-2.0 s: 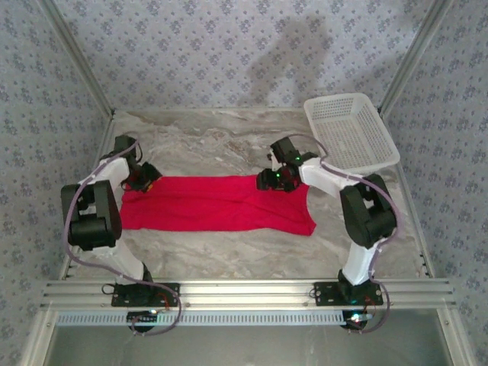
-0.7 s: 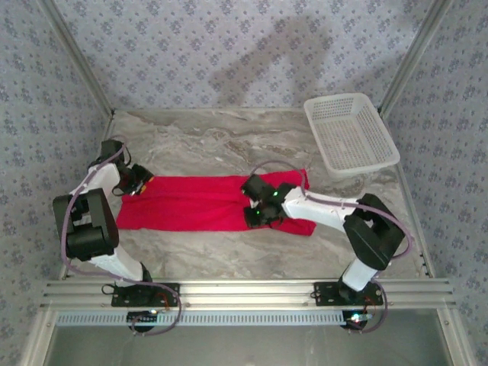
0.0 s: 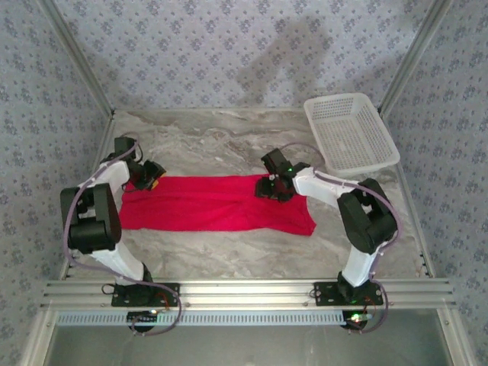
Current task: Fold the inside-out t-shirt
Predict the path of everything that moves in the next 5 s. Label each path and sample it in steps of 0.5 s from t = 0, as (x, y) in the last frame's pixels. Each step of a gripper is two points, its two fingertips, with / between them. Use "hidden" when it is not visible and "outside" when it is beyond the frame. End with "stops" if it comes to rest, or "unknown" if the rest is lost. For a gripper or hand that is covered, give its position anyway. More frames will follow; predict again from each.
red t-shirt: (219, 203) (222, 206) (223, 207) (223, 207) (224, 207) (238, 207) (223, 206) (214, 206) (220, 202) (221, 204) (214, 210)
robot's left gripper: (157, 182)/(162, 175) (142, 195)/(147, 187) (146, 179)/(154, 171) (147, 183)/(155, 175) (151, 188)/(159, 180) (167, 185)/(174, 177) (146, 179)/(150, 170) (143, 178)/(147, 168) (169, 181)/(174, 172) (151, 189)/(155, 180) (145, 194)/(150, 185)
robot's right gripper: (260, 193)/(274, 195) (269, 201)/(286, 206) (299, 198)/(324, 205) (295, 206)/(306, 208) (303, 207)/(303, 207) (313, 197)/(313, 197) (268, 169)/(268, 169) (247, 172)/(248, 172) (280, 169)/(280, 169) (305, 217)/(306, 217) (295, 197)/(296, 197)

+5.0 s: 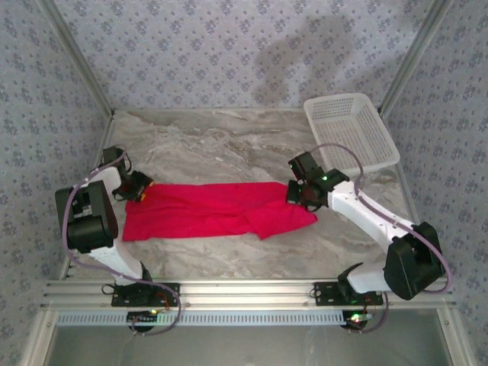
red t-shirt: (214, 210) (218, 208) (218, 207) (220, 207) (222, 207) (223, 207) (235, 206) (239, 206) (215, 210) (194, 212) (194, 212)
robot's left gripper: (145, 194)/(150, 185) (143, 194)/(149, 184) (151, 185)/(160, 176) (153, 195)/(162, 186) (155, 190)/(164, 180) (155, 190)/(164, 181) (169, 192)/(178, 183) (140, 172)/(147, 160) (131, 178)/(136, 165) (123, 188)/(127, 175) (145, 188)/(151, 176)
robot's right gripper: (296, 197)/(296, 197) (297, 195)/(297, 195) (283, 179)/(304, 182) (286, 191)/(298, 195) (295, 192)/(321, 198) (297, 198)/(307, 200) (318, 199)/(319, 199) (293, 173)/(294, 173) (218, 171)/(219, 171) (160, 199)/(174, 197) (195, 184)/(205, 184)

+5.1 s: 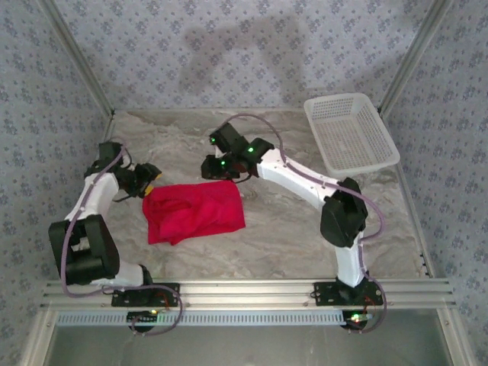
red t-shirt: (194, 212) (199, 210) (212, 209) (215, 208) (215, 203) (216, 196) stops
robot's left gripper: (151, 187)/(159, 176) (171, 190)/(178, 181) (204, 150)/(213, 143) (177, 177)/(187, 168) (185, 182)/(193, 174) (173, 162)/(184, 154) (223, 186)/(232, 179) (180, 209)/(189, 199) (183, 184)/(193, 176) (197, 185)/(201, 182) (195, 174)/(195, 174)
robot's right gripper: (204, 176)/(211, 176) (230, 208)/(236, 208) (236, 207)/(246, 207) (236, 211)/(245, 211) (244, 210)/(251, 210) (253, 185)/(262, 186) (254, 191)/(257, 193) (258, 188)/(261, 191) (241, 178)/(249, 180) (243, 187)/(250, 189) (245, 204)/(252, 205)

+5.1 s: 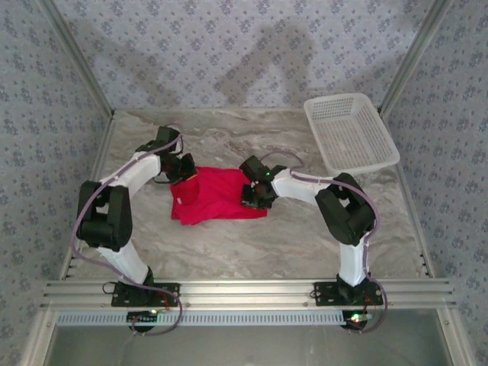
red t-shirt: (217, 194) (219, 197) (226, 199) (232, 201) (231, 210) (230, 211) (228, 213) (227, 213) (227, 213) (227, 214) (232, 219)
robot's left gripper: (194, 174)/(194, 174) (174, 193)/(187, 186) (183, 225)/(193, 219) (180, 193)/(180, 193) (175, 182)/(188, 175) (191, 203)/(201, 195) (204, 178)/(212, 173) (201, 181)/(209, 176) stops
robot's right gripper: (246, 205)/(253, 207) (241, 201)/(252, 203) (237, 184)/(248, 186) (253, 215)/(263, 216) (239, 185)/(256, 187) (235, 184)/(249, 186) (249, 181)/(268, 183) (256, 198)/(261, 199) (245, 205)/(252, 206) (250, 201)/(250, 201) (268, 227)/(268, 227)

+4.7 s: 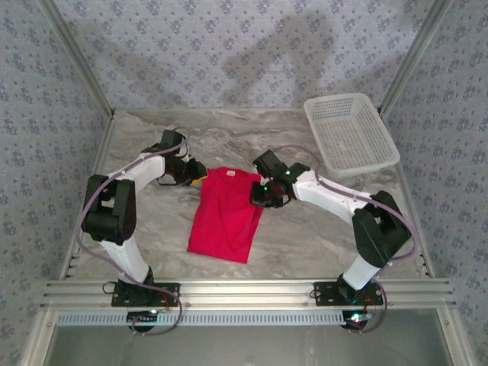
red t-shirt: (228, 215) (234, 221) (234, 221) (236, 212) (236, 212) (236, 212) (236, 213) (235, 212) (235, 204) (234, 174) (229, 126)
robot's left gripper: (201, 180)/(206, 176) (202, 183)/(210, 178) (205, 198)/(215, 192) (207, 214)/(217, 208) (196, 185)/(206, 178) (195, 180)/(208, 173) (197, 184)/(209, 176) (209, 182)/(213, 180) (212, 178)/(212, 178) (209, 150)/(210, 149) (203, 111)/(204, 111)
robot's right gripper: (254, 203)/(254, 203) (264, 222)/(273, 223) (270, 203)/(286, 209) (255, 176)/(265, 178) (253, 177)/(265, 179) (252, 178)/(259, 179) (252, 178)/(258, 179) (252, 177)/(258, 178) (254, 174)/(255, 175) (253, 145)/(254, 145) (255, 109)/(255, 109)

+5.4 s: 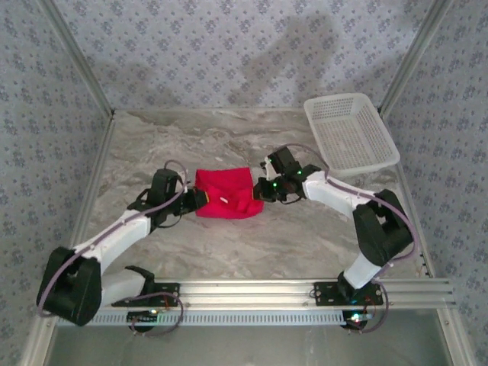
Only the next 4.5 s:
red t-shirt: (226, 194) (224, 179) (219, 174) (226, 195) (236, 201) (235, 198) (233, 196) (233, 196) (233, 198) (234, 201)
robot's left gripper: (206, 198)/(207, 197) (197, 174)/(198, 174) (196, 174)/(197, 173) (197, 188)/(197, 188) (210, 189)/(210, 189) (207, 187)/(208, 187) (203, 183)/(210, 180) (196, 168)/(207, 161) (202, 210)/(213, 205) (201, 180)/(213, 175)
robot's right gripper: (255, 196)/(255, 196) (244, 158)/(244, 158) (245, 166)/(245, 166) (253, 189)/(254, 189) (268, 186)/(268, 186) (259, 182)/(259, 182) (254, 177)/(264, 180) (248, 170)/(253, 173) (249, 206)/(252, 209) (256, 195)/(261, 199)

